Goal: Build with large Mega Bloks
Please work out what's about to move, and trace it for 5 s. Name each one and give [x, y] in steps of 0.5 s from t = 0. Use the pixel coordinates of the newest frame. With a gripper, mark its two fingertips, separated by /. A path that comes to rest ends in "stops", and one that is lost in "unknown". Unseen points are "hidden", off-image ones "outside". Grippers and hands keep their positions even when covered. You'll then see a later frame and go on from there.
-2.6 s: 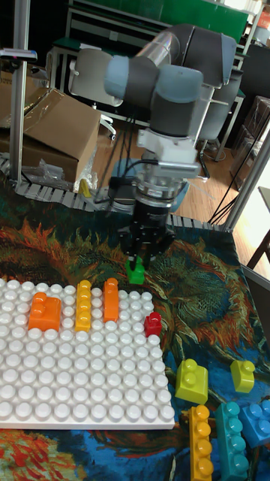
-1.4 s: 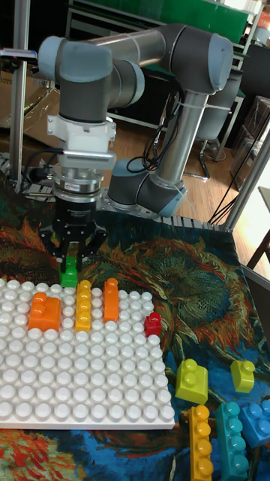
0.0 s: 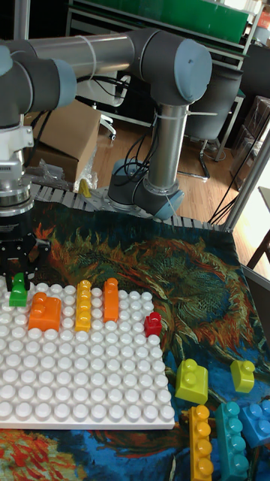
green block: [19, 291] [14, 295] [10, 299] [6, 302] [6, 306] [7, 310] stops
black robot gripper: [10, 291]/[27, 290] [6, 294]/[23, 293] [3, 298]/[18, 297] [0, 301]/[14, 301] [2, 302]/[11, 301] [3, 302]/[9, 302] [5, 304]/[9, 303] [6, 306]/[11, 306] [8, 308]/[12, 308] [5, 308]/[9, 308] [1, 308]/[5, 307]

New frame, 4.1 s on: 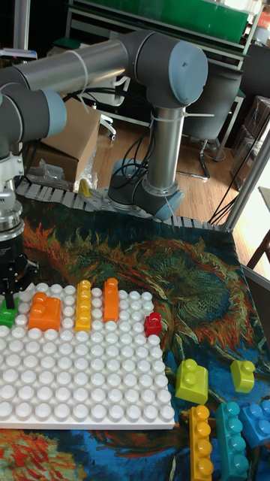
black robot gripper: [8, 309]/[13, 308] [4, 308]/[8, 308] [0, 308]/[4, 307] [0, 305]/[3, 305] [0, 303]/[3, 302] [0, 300]/[2, 300] [0, 298]/[1, 298] [0, 296]/[0, 295] [11, 295]/[12, 295] [29, 295]/[32, 295] [44, 296]/[48, 296]

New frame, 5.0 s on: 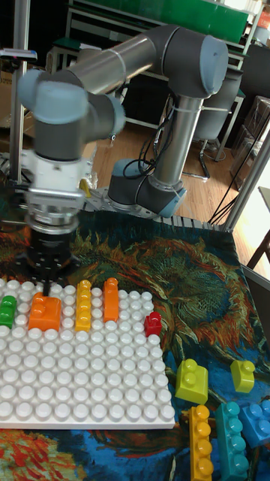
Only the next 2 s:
black robot gripper: [44, 296]/[48, 296] [65, 294]/[69, 294] [86, 292]/[90, 292] [98, 289]/[102, 289] [106, 284]/[110, 284]

